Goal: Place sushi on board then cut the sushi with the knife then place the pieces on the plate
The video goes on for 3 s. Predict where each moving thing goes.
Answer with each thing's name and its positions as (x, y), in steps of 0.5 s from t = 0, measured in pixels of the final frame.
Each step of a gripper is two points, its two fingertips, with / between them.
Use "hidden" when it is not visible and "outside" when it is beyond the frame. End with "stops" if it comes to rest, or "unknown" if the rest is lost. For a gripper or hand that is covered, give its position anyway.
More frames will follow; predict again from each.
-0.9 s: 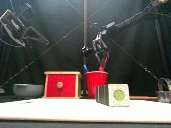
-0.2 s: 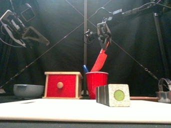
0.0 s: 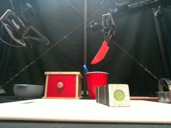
red plastic knife: (102, 51) (97, 38) (95, 44) (96, 47) (98, 51) (98, 54) (100, 57)
left gripper: (49, 44)/(32, 47) (50, 41)/(33, 46) (51, 38)/(34, 45) (57, 43)/(44, 46) (63, 47)/(54, 47) (75, 54)/(63, 56) (81, 59)/(67, 61)
right gripper: (107, 41)/(109, 41) (106, 29)/(108, 30) (109, 34)/(112, 36) (112, 40)/(114, 41) (114, 45)/(117, 46) (115, 48)/(118, 49) (117, 50)/(120, 52)

